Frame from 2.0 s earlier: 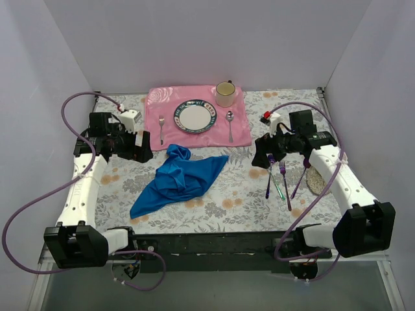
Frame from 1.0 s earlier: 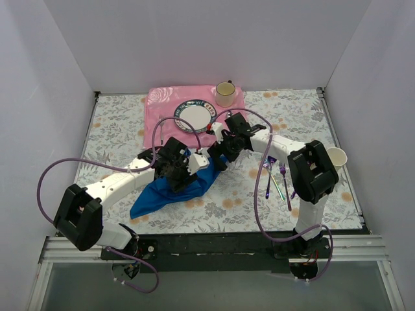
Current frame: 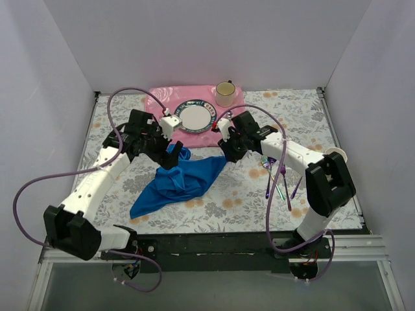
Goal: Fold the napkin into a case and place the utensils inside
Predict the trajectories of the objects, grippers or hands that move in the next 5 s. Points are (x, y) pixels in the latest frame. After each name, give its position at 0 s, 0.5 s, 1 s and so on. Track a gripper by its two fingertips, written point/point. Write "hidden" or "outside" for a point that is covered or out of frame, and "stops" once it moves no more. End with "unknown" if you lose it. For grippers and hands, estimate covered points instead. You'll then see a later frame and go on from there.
blue cloth napkin: (178, 181) (178, 181) (181, 179) (190, 173) (182, 178) stops
robot's left gripper: (162, 150)/(178, 164) (168, 181)/(179, 189) (174, 153)/(175, 154) (151, 153)/(152, 153) (125, 163)/(136, 162) (147, 161)/(158, 172) (155, 159)/(158, 172) (164, 163)/(163, 172) (168, 164)/(167, 171) (170, 152)/(170, 154) (162, 147)/(166, 157)
robot's right gripper: (226, 160)/(229, 156) (216, 167)/(227, 155) (224, 162)/(224, 162) (245, 141)/(245, 141) (224, 173)/(224, 173) (224, 176)/(224, 176) (223, 178)/(223, 178) (222, 177)/(222, 177) (222, 179)/(222, 179) (223, 178)/(223, 178) (230, 173)/(230, 173)

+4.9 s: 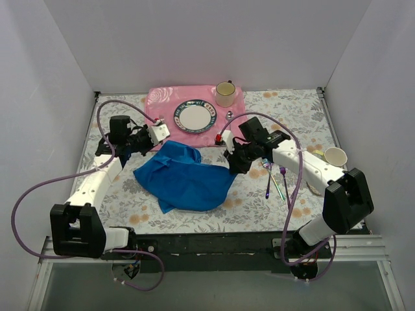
robot's left gripper: (159, 139)/(160, 142) (165, 164)/(165, 174) (167, 158)/(167, 165) (169, 154)/(169, 156) (162, 142)/(162, 143) (153, 162)/(154, 163) (151, 168)/(156, 170) (152, 160)/(157, 163) (152, 145)/(160, 149) (154, 148)/(160, 152) (158, 151)/(161, 152)
robot's right gripper: (230, 173)/(230, 173) (229, 174)/(229, 174) (228, 175)/(228, 175) (228, 176)/(228, 176) (231, 174)/(231, 174) (235, 176)/(235, 176) (232, 192)/(232, 192) stops

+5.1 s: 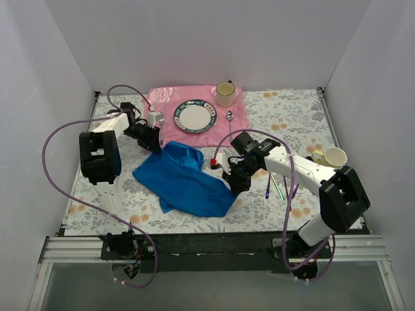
blue cloth napkin: (184, 181) (184, 181) (169, 175) (165, 175) (169, 175) (169, 175) (169, 175) (169, 175) (172, 148) (179, 120) (180, 133)
robot's left gripper: (158, 151)/(161, 152) (156, 149)/(157, 150) (122, 130)/(124, 130) (120, 144)/(122, 144) (115, 150)/(116, 150) (116, 151)/(117, 151) (116, 151)/(118, 151) (117, 150)/(118, 149) (114, 124)/(115, 124) (98, 88)/(100, 89) (83, 109)/(86, 110)
robot's right gripper: (232, 194)/(232, 194) (237, 192)/(237, 192) (201, 171)/(201, 171) (193, 187)/(196, 174) (212, 167)/(219, 161) (218, 169)/(226, 165) (217, 168)/(225, 163) (218, 168)/(218, 168) (223, 132)/(223, 132) (251, 80)/(251, 80) (282, 104)/(282, 104)

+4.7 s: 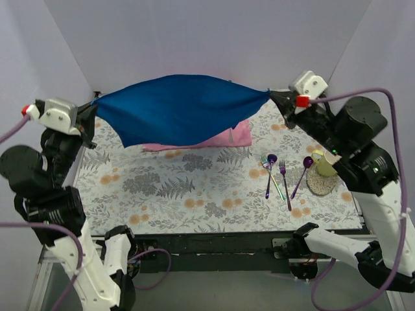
blue cloth napkin: (182, 110) (179, 148) (179, 178) (186, 170) (191, 164) (191, 164) (191, 165) stops
robot's left gripper: (92, 100)/(95, 101) (81, 104)/(84, 105) (114, 115)/(115, 115) (136, 116)/(139, 116) (117, 113)/(131, 115) (137, 173)/(141, 176) (137, 196)/(140, 198) (134, 206)/(135, 209) (135, 173)/(138, 177) (135, 195)/(137, 198) (136, 204)/(137, 207)
robot's right gripper: (269, 91)/(269, 91) (274, 106)/(274, 106) (246, 120)/(246, 120) (244, 108)/(245, 107) (245, 120)/(259, 106) (238, 177)/(241, 170) (240, 195)/(242, 188) (244, 202)/(245, 195) (239, 194)/(240, 186) (239, 197)/(241, 189) (242, 200)/(243, 190)

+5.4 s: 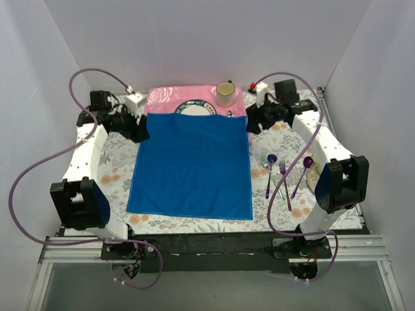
robot's left gripper: (140, 131)/(150, 137) (142, 107)/(153, 109) (144, 112)/(154, 114) (144, 115)/(155, 117) stops
robot's right gripper: (245, 130)/(255, 123) (244, 112)/(254, 109) (242, 112)/(249, 109) (242, 115)/(247, 114) (243, 115)/(247, 114) (243, 116)/(247, 115) (244, 116)/(245, 116) (243, 114)/(243, 114) (242, 112)/(243, 112) (242, 114)/(245, 113) (240, 119)/(246, 117)

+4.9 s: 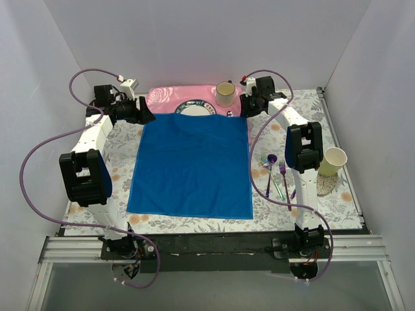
blue cloth napkin: (192, 167) (192, 167) (192, 167) (192, 167) (192, 167) (192, 167) (192, 167) (192, 168) (190, 172) (190, 178) (190, 181)
robot's left gripper: (145, 116)/(155, 118) (145, 116)/(155, 118) (145, 116)/(155, 117) (145, 115)/(155, 117) (145, 115)/(155, 117) (145, 116)/(156, 118) (145, 116)/(156, 118) (143, 118)/(154, 120) (124, 126)/(135, 126) (127, 145)/(137, 153) (128, 160)/(133, 168)
robot's right gripper: (241, 116)/(245, 115) (240, 123)/(249, 122) (239, 124)/(247, 124) (240, 125)/(248, 125) (238, 126)/(246, 126) (237, 121)/(244, 121) (239, 119)/(244, 119) (237, 120)/(237, 120) (216, 141)/(216, 141) (231, 179)/(231, 179) (234, 176)/(234, 176)

